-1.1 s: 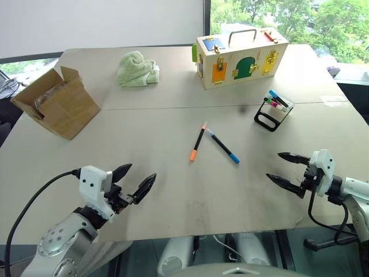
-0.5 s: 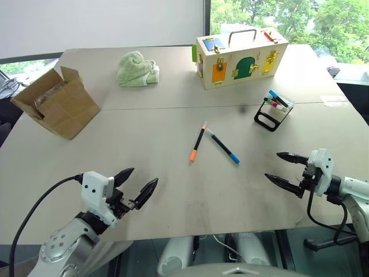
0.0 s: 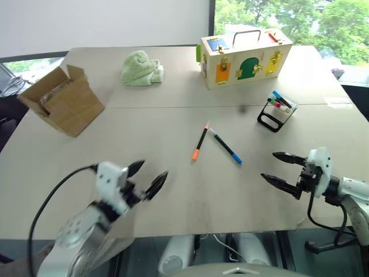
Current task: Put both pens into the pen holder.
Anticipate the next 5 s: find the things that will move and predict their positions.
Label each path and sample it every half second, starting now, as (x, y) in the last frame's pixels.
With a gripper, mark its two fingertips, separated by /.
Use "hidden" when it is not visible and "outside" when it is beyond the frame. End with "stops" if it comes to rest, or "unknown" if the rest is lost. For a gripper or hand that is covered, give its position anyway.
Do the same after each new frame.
black pen with orange ends: (201, 141) (199, 142) (196, 142) (201, 128) (219, 109) (241, 100) (271, 86) (277, 85) (275, 91) (275, 99) hidden
black pen with blue ends: (226, 147) (224, 147) (231, 150) (244, 153) (247, 153) (245, 152) stops
left gripper: (145, 160)/(168, 171) (186, 134)/(204, 139) (187, 146)/(197, 147) (194, 134)/(199, 136) (207, 122)/(213, 126) (202, 115)/(211, 122) (189, 99)/(204, 113) (194, 94)/(210, 112) (199, 93)/(217, 112) (202, 92)/(220, 111) (197, 96)/(214, 115)
right gripper: (272, 154)/(261, 174) (269, 148)/(257, 172) (268, 144)/(254, 167) (246, 127)/(231, 142) (219, 106)/(207, 108) (235, 87)/(230, 89) (263, 72)/(257, 78) (269, 70)/(263, 76) (267, 76)/(261, 82) (268, 83)/(259, 93) (259, 97)/(249, 111)

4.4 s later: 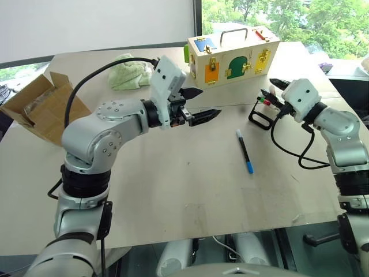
black pen with orange ends: (275, 99) hidden hidden hidden (268, 104) (265, 103) hidden hidden (271, 103) stops
black pen with blue ends: (244, 151) (244, 151) (244, 151) (242, 151) (240, 151) (238, 154) (224, 122) (244, 105) (260, 93) (265, 90) (268, 98)
left gripper: (204, 91)/(221, 110) (198, 95)/(215, 115) (193, 99)/(209, 119) (190, 99)/(206, 118) (187, 106)/(203, 126) (182, 136)/(193, 159) (180, 129)/(192, 153) (185, 115)/(198, 139) (188, 104)/(202, 128) (189, 106)/(204, 130) (187, 102)/(201, 126)
right gripper: (269, 80)/(261, 89) (261, 94)/(251, 107) (252, 108)/(242, 126) (245, 123)/(236, 139) (243, 146)/(234, 151) (239, 150)/(234, 153) (227, 119)/(222, 124) (242, 102)/(238, 107) (255, 86)/(252, 92) (261, 83)/(258, 89) (268, 91)/(261, 92)

